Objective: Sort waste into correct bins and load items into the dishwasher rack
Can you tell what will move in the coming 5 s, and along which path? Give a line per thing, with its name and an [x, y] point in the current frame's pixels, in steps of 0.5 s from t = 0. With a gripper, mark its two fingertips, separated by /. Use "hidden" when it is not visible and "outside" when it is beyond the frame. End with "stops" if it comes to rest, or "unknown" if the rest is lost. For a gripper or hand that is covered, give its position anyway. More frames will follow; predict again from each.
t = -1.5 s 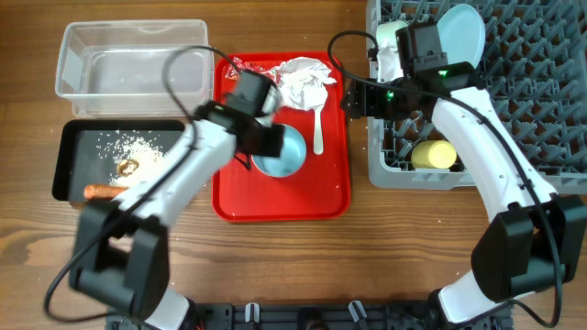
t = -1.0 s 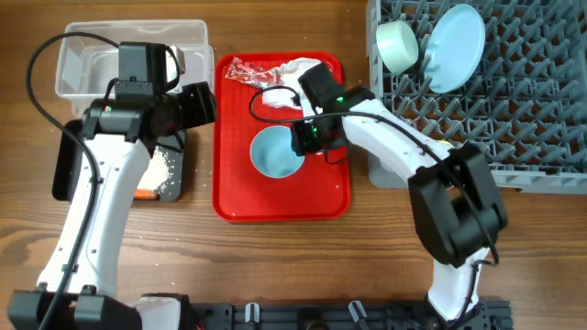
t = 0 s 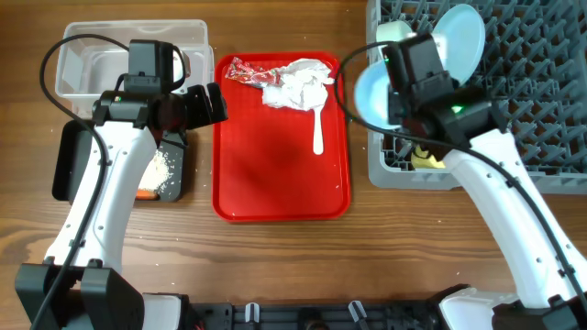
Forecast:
light blue bowl: [379, 94] [410, 87] [441, 80] [427, 76] hidden hidden [400, 112] stops
crumpled white napkin: [298, 84] [298, 84] [298, 84] [298, 84] [298, 84] [298, 84] [298, 84] [284, 68] [222, 54] [145, 61] [143, 75]
red foil wrapper: [251, 73] [251, 73] [251, 73] [251, 73] [251, 73] hidden hidden hidden hidden [118, 72] [115, 86]
robot's left gripper: [181, 116]/[224, 104] [181, 114]/[224, 103] [181, 110]/[224, 99] [181, 110]/[224, 98] [181, 109]/[224, 97] [224, 44]/[272, 52] [270, 55]/[308, 68] [286, 85]/[286, 85] [212, 24]/[212, 24] [130, 57]/[171, 46] [135, 41]/[154, 37]
robot's right gripper: [422, 93]/[422, 93] [481, 81]/[481, 81] [456, 76]/[456, 75] [434, 75]/[436, 74] [361, 91]/[403, 71] [389, 53]/[444, 51] [399, 70]/[452, 71] [399, 74]/[452, 76] [397, 77]/[449, 79] [396, 80]/[448, 81] [395, 81]/[446, 82]

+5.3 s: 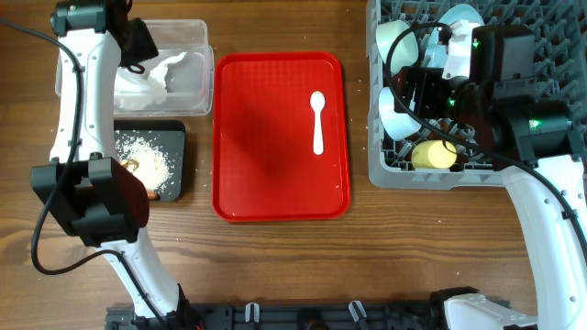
white plastic spoon: [317, 122] [317, 122] [317, 122] [317, 122] [364, 120] [422, 118] [474, 116] [473, 121] [460, 125] stops
robot's left gripper: [112, 62]/[145, 51] [186, 57]/[218, 51] [169, 52]/[216, 44] [129, 58]/[176, 39] stops
robot's right gripper: [393, 81]/[444, 82] [388, 78]/[434, 79] [310, 96]/[343, 96] [301, 112]/[327, 111] [312, 103]/[314, 103] [382, 66]/[384, 66] [499, 77]/[501, 77] [458, 87]/[490, 82] [439, 113]/[493, 99] [452, 100]/[518, 79] [410, 172]/[462, 158]

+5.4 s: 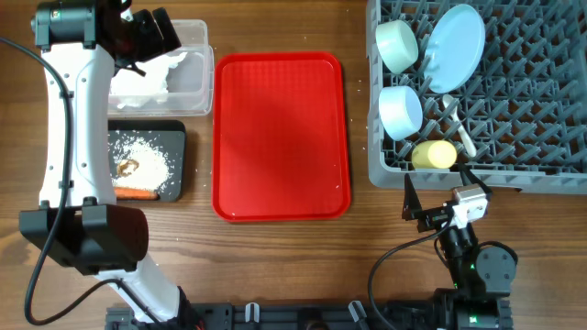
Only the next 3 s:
robot's left gripper: [125, 59]/[172, 39] [121, 38]/[169, 18] [125, 144]/[175, 135] [142, 175]/[187, 167] stops

